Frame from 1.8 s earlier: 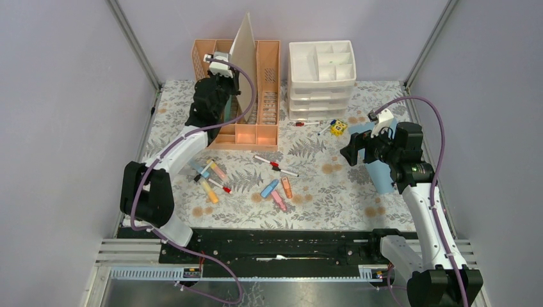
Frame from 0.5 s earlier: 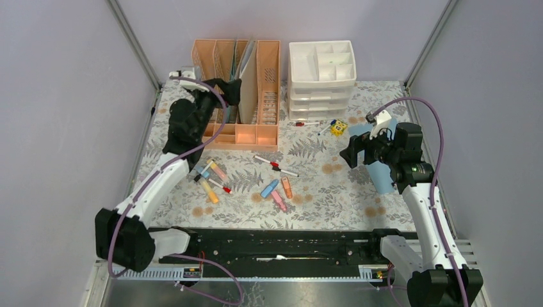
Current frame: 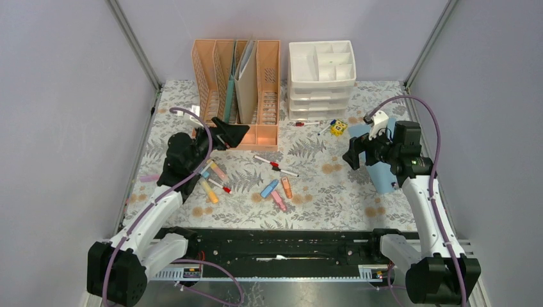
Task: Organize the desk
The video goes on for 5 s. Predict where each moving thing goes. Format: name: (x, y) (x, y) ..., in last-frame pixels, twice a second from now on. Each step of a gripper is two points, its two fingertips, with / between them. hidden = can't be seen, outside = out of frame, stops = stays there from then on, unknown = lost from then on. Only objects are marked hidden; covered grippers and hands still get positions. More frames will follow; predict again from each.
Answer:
robot's left gripper: (234, 127)/(248, 125) (255, 158)/(264, 159) (268, 174)/(277, 178) (272, 179)/(281, 183) (275, 182)/(285, 185) (279, 182)/(288, 186) (278, 181)/(288, 186) (279, 182)/(289, 187) stops
robot's right gripper: (344, 156)/(363, 146) (376, 161)/(399, 156) (398, 171)/(419, 170) (398, 172)/(418, 171) (395, 173)/(414, 171) (394, 174)/(414, 172) (397, 175)/(416, 170) (402, 179)/(415, 165) (406, 193)/(410, 172) (406, 189)/(406, 174) (406, 184)/(406, 179)

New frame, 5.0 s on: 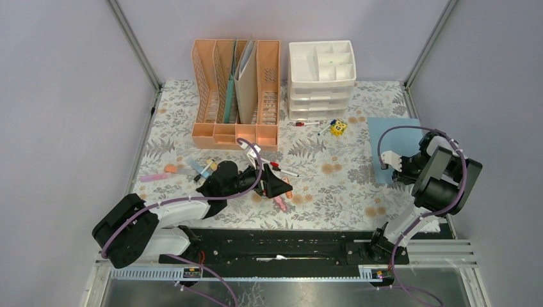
light blue clipboard: (397, 151) (389, 155) (378, 160) (360, 172) (353, 174) (354, 170) (335, 177) (308, 178) (303, 185) (306, 183) (309, 181)
robot's left gripper: (282, 182)/(293, 187) (284, 183)/(294, 187) (300, 190)/(305, 187) (320, 190)/(325, 183) (331, 186)/(336, 181) (333, 187)/(333, 187) (315, 190)/(315, 190) (283, 191)/(283, 191) (278, 194)/(278, 194) (280, 192)/(280, 192) (277, 185)/(277, 185)
robot's right gripper: (406, 184)/(406, 179) (403, 188)/(403, 183) (386, 192)/(386, 186) (367, 203)/(366, 198) (359, 207)/(359, 201) (359, 205)/(359, 204) (355, 189)/(359, 166) (350, 155)/(355, 136) (330, 161)/(331, 144) (326, 163)/(325, 147) (325, 163)/(325, 163)

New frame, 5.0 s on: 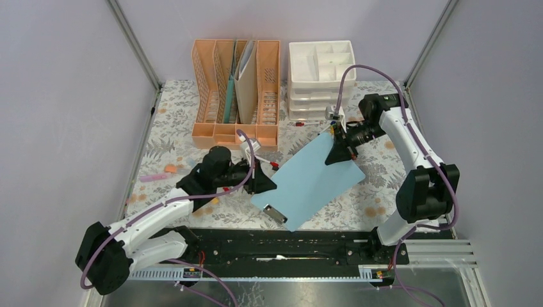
light blue clipboard: (309, 181) (312, 162) (313, 144) (312, 133) (312, 130) (300, 130) (258, 116) (251, 108) (255, 92) (263, 80) (271, 73)
robot's left gripper: (276, 184)/(277, 185) (238, 160)/(254, 169) (255, 179)/(265, 184) (277, 173)/(282, 178) (286, 160)/(289, 164) (277, 158)/(277, 158) (239, 143)/(239, 143) (235, 132)/(235, 132) (243, 108)/(243, 108) (253, 83)/(253, 83) (262, 77)/(262, 77)
robot's right gripper: (325, 163)/(325, 163) (328, 162)/(328, 162) (340, 138)/(340, 138) (342, 126)/(342, 126) (343, 122)/(343, 122) (341, 124)/(343, 121) (348, 126)/(361, 119) (347, 141)/(364, 135) stops

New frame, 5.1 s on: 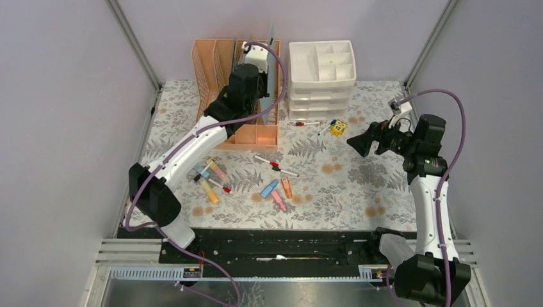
robot's left gripper: (262, 76)/(262, 76) (262, 71)/(262, 71) (263, 65)/(263, 65) (262, 80)/(266, 80) (242, 82)/(268, 85) (250, 136)/(266, 141) (259, 154)/(269, 159) (256, 161)/(265, 166) (252, 163)/(263, 168) stops
robot's right gripper: (348, 140)/(364, 132) (348, 140)/(364, 132) (348, 140)/(364, 133) (348, 140)/(364, 133) (348, 140)/(364, 133) (345, 145)/(361, 137) (345, 144)/(360, 136) (356, 90)/(373, 87) (350, 74)/(361, 73) (351, 74)/(357, 74) (355, 77)/(357, 77)

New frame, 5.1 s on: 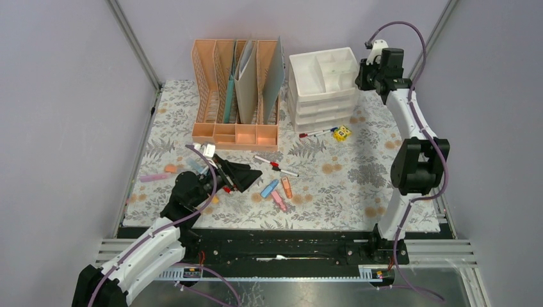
small yellow toy block: (342, 134) (346, 147) stops
red-capped white marker: (311, 133) (312, 146) stops
blue-capped white marker: (326, 131) (327, 145) stops
robot's left gripper: (250, 165)/(261, 170) (251, 166)/(261, 170) (253, 167)/(262, 170) (272, 167)/(280, 170) (292, 152)/(304, 157) (308, 147)/(322, 148) (321, 124)/(332, 118) (327, 115)/(336, 106) (330, 109)/(336, 99) (328, 105)/(332, 98) (325, 110)/(328, 106)
robot's right gripper: (356, 81)/(358, 81) (361, 99)/(363, 98) (365, 91)/(368, 91) (356, 88)/(372, 90) (350, 104)/(373, 100) (354, 124)/(373, 124) (366, 117)/(385, 122) (372, 116)/(390, 121) stops

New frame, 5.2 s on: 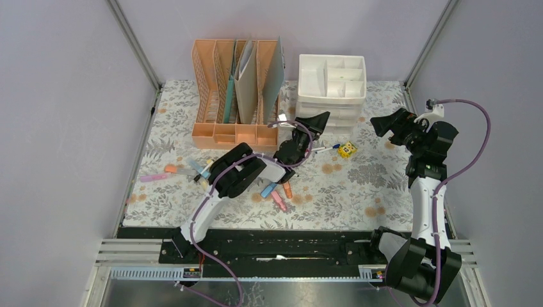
robot's left gripper: (324, 115)/(328, 111) (324, 116)/(328, 111) (323, 106)/(326, 99) (324, 110)/(328, 102) (324, 107)/(328, 98) (324, 105)/(326, 100) (324, 113)/(327, 109) (324, 121)/(327, 117) stops
robot's right gripper: (373, 118)/(390, 124) (373, 118)/(390, 124) (373, 118)/(390, 124) (373, 119)/(390, 125) (373, 119)/(390, 125) (373, 119)/(390, 125) (371, 119)/(388, 124) (360, 116)/(379, 112) (337, 120)/(357, 111) (329, 124)/(348, 114) (337, 118)/(352, 111)

